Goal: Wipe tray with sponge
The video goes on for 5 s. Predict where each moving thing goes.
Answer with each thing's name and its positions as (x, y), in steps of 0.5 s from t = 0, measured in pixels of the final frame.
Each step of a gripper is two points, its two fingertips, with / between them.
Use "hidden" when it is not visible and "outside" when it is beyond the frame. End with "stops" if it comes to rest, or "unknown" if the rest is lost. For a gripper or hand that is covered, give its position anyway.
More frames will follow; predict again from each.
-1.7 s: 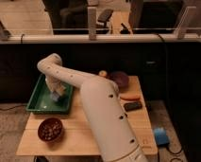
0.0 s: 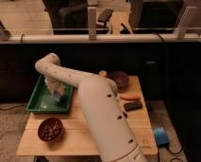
blue sponge: (57, 96) (57, 96) (58, 96) (58, 96) (56, 94) (48, 95) (47, 100) (51, 101) (56, 98) (48, 98) (43, 102)
robot's right gripper: (56, 94)/(54, 94) (56, 95)/(55, 94) (56, 95)/(55, 95) (57, 94)/(55, 94) (55, 92)/(54, 92) (46, 93)/(44, 93) (41, 100)/(40, 101) (50, 102)/(48, 103) (55, 97)/(53, 97) (46, 95)/(44, 96) (38, 102)/(37, 102)

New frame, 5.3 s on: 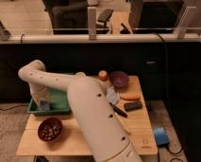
blue sponge: (45, 105) (54, 102) (54, 95) (45, 99) (51, 101) (56, 101) (57, 95) (50, 96) (49, 100) (56, 99) (57, 98)
robot's right gripper: (42, 105)/(40, 105) (52, 102)/(50, 102) (51, 95)/(50, 95) (43, 98)/(41, 98) (44, 104)/(43, 105) (54, 101)/(53, 101) (55, 95)/(53, 95) (47, 96)/(46, 97) (47, 101)/(45, 102) (55, 100)/(53, 100) (56, 99)/(55, 99)

